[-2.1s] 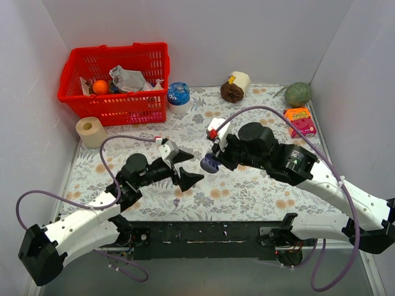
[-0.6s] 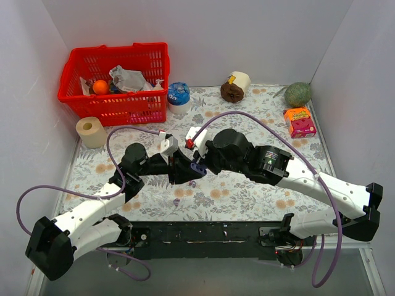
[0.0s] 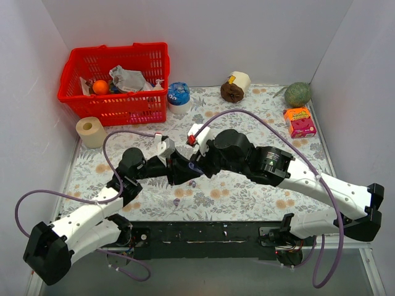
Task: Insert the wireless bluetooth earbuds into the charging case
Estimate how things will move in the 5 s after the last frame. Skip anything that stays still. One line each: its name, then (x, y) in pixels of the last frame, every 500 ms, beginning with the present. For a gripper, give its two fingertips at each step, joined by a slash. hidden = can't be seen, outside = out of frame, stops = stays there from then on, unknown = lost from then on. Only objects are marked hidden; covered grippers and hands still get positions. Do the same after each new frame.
purple charging case: (197, 166) (180, 168) (167, 175) (168, 175) (168, 175) (168, 175) (168, 175) (168, 175) (176, 164) (186, 152) (193, 149)
purple earbud: (193, 184) (193, 184) (193, 184) (193, 184) (193, 184) (193, 184) (193, 184) (202, 180) (206, 171) (208, 162) (203, 154)
robot's left gripper: (199, 168)/(200, 174) (181, 169)/(184, 177) (173, 175)/(175, 182) (172, 175)/(175, 182) (172, 175)/(175, 181) (172, 175)/(174, 182) (172, 175)/(174, 182) (172, 175)/(175, 182) (175, 167)/(179, 173) (189, 155)/(193, 160) (196, 150)/(200, 156)
robot's right gripper: (195, 164)/(202, 151) (214, 154)/(223, 146) (203, 190)/(211, 183) (199, 183)/(207, 178) (193, 180)/(200, 175) (190, 182)/(197, 178) (191, 180)/(194, 179) (201, 178)/(202, 177) (206, 151)/(208, 150) (208, 151)/(209, 150) (202, 151)/(203, 150)

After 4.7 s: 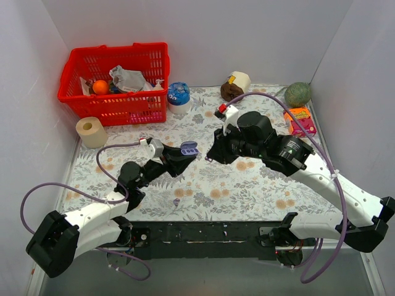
purple charging case: (189, 148) (195, 149) (197, 147) (198, 147) (199, 148) (199, 152) (202, 162) (206, 170) stops
purple earbud: (208, 159) (199, 151) (202, 150) (202, 150) (202, 151) (201, 154) (204, 163) (210, 172) (211, 175) (211, 174) (210, 172)
robot's left gripper: (191, 150)/(195, 155) (199, 151)/(202, 157) (202, 149)/(205, 155) (203, 150)/(206, 155) (203, 149)/(206, 155) (203, 151)/(205, 157) (205, 167)/(205, 173) (210, 176)/(208, 181) (210, 177)/(208, 183) (209, 174)/(208, 180) (210, 174)/(208, 179)
robot's right gripper: (208, 154)/(209, 153) (199, 147)/(201, 146) (201, 144)/(203, 143) (202, 144)/(204, 143) (201, 145)/(206, 142) (205, 132)/(212, 128) (213, 164)/(217, 154) (213, 176)/(215, 166) (212, 170)/(213, 165) (212, 176)/(212, 170) (210, 178)/(210, 171)

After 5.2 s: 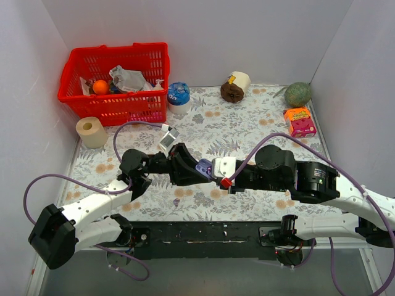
robot's right gripper: (210, 178)/(210, 172) (211, 177)/(211, 171) (211, 175)/(211, 173) (211, 172)/(211, 172) (210, 172)/(210, 169) (210, 169)/(211, 164) (215, 162)/(217, 155) (214, 168)/(216, 162) (213, 177)/(213, 173) (216, 178)/(216, 173) (214, 176)/(215, 170)

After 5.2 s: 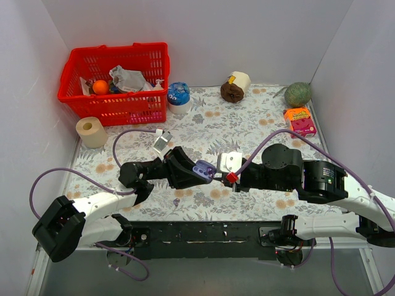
purple charging case: (204, 170) (204, 171) (203, 173) (203, 174) (204, 175) (205, 176) (203, 169) (198, 154) (194, 144) stops
purple earbud: (210, 171) (210, 173) (208, 175) (207, 176) (207, 177) (205, 175) (202, 166) (197, 153) (194, 145) stops
robot's left gripper: (209, 175)/(206, 180) (209, 176)/(206, 181) (209, 178)/(206, 183) (208, 179)/(205, 184) (208, 179)/(205, 185) (209, 182)/(206, 186) (206, 167)/(205, 173) (200, 145)/(203, 151) (199, 146)/(202, 152) stops
robot's right gripper: (213, 178)/(214, 172) (211, 179)/(211, 174) (209, 178)/(209, 177) (209, 179)/(209, 178) (208, 178)/(208, 177) (205, 175)/(205, 174) (203, 168)/(205, 161) (196, 150)/(202, 145) (200, 142)/(207, 139) (193, 145)/(201, 141) (195, 146)/(200, 143)

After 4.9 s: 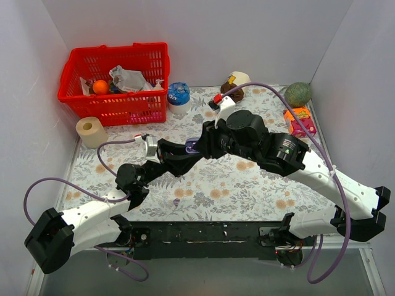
purple charging case: (195, 146) (196, 147) (200, 154) (206, 167) (202, 176) hidden (196, 175) stops
purple earbud: (194, 146) (195, 148) (198, 153) (204, 160) hidden hidden hidden hidden hidden hidden hidden
robot's left gripper: (200, 147)/(203, 154) (201, 149)/(203, 155) (205, 155)/(207, 161) (210, 170)/(208, 176) (204, 179)/(201, 184) (203, 182)/(199, 187) stops
robot's right gripper: (194, 145)/(201, 142) (195, 146)/(196, 145) (201, 147)/(202, 146) (208, 164)/(208, 163) (210, 165)/(210, 164) (200, 170)/(200, 169) (197, 178)/(197, 176) (199, 172)/(199, 171) (197, 174)/(197, 173) stops

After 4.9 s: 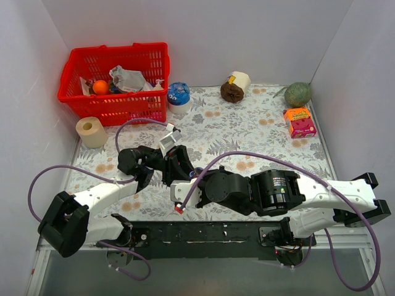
purple charging case: (196, 175) (196, 175) (195, 175) hidden hidden hidden (189, 150) stops
robot's left gripper: (202, 183)/(198, 188) (202, 184)/(198, 188) (202, 183)/(198, 188) (203, 183)/(199, 188) (203, 184)/(199, 188) (203, 174)/(200, 181) (198, 151)/(199, 159) (199, 150)/(200, 158) (199, 147)/(200, 155) stops
robot's right gripper: (196, 173)/(196, 172) (195, 174)/(195, 173) (197, 172)/(197, 169) (197, 174)/(197, 165) (196, 170)/(197, 161) (195, 157)/(197, 152) (192, 155)/(195, 151) (190, 144)/(191, 143) (186, 144)/(187, 143) (187, 144)/(189, 142) (189, 142)/(193, 139)

